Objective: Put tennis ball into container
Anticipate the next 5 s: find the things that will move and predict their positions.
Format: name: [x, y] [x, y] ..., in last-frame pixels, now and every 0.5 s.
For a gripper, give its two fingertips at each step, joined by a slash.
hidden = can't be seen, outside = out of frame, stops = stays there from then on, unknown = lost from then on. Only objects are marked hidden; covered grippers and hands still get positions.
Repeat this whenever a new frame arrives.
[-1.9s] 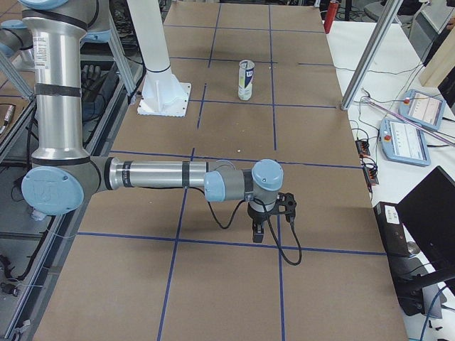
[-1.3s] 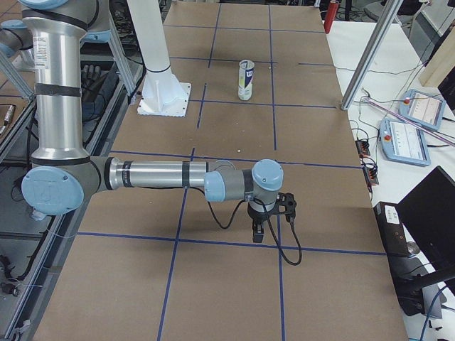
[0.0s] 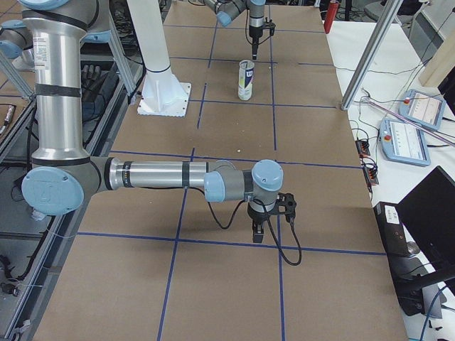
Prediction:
left gripper: [255, 60]/[255, 54] [253, 64]/[253, 59] [251, 69]/[251, 63] [249, 74]/[249, 68] [246, 78]/[247, 72] [245, 80]/[246, 75] [247, 81]/[248, 75] [249, 81]/[250, 75] [249, 79]/[250, 74] [250, 76]/[250, 72] [253, 59]/[253, 55]

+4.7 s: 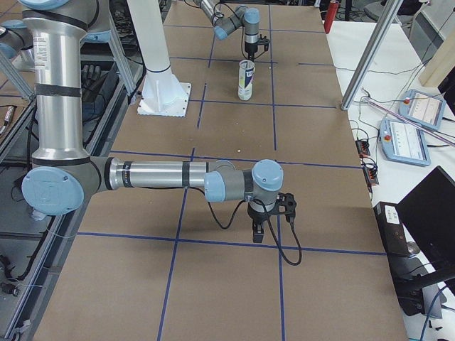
yellow tennis ball: hidden [253, 47] [254, 33] [253, 41] [251, 49] [249, 52] [247, 57] [247, 62] [246, 67] stops
left gripper: [250, 75]/[250, 71] [254, 49]/[254, 45] [255, 36]/[255, 32] [255, 44]/[255, 40] [254, 52]/[254, 47] [252, 56]/[252, 51] [250, 59]/[250, 54] [249, 56]/[250, 50] [248, 52]/[249, 46] [261, 38]/[261, 33] outside

